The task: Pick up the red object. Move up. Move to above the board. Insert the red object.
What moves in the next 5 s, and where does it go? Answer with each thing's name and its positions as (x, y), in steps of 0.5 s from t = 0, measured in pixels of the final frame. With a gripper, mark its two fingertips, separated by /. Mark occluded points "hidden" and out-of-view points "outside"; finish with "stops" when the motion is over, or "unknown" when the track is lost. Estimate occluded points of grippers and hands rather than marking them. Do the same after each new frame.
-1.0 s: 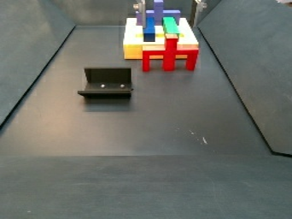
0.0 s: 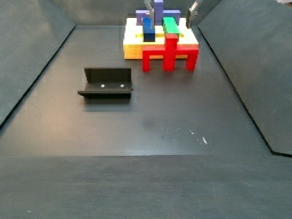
red three-legged block: (170, 54) (170, 54) (170, 54) (170, 54) (170, 54) (170, 54) (173, 51) (174, 49) (174, 48) (178, 28) (182, 2)
gripper: (153, 27)/(185, 26) (155, 31)/(184, 30) (156, 37)/(185, 36) (158, 45)/(187, 43) (158, 46)/(187, 44) (158, 42)/(187, 41) (166, 40)/(179, 40) (167, 38)/(181, 37) (167, 38)/(180, 38) (170, 20)/(184, 20) outside

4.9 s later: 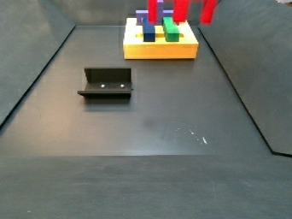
red three-legged block: (182, 2) hidden hidden hidden hidden (159, 10) (159, 11) (159, 12) (160, 16) (160, 19) (160, 20)
gripper: outside outside outside outside outside outside outside outside outside (153, 7)/(165, 7) (153, 7)/(165, 7)

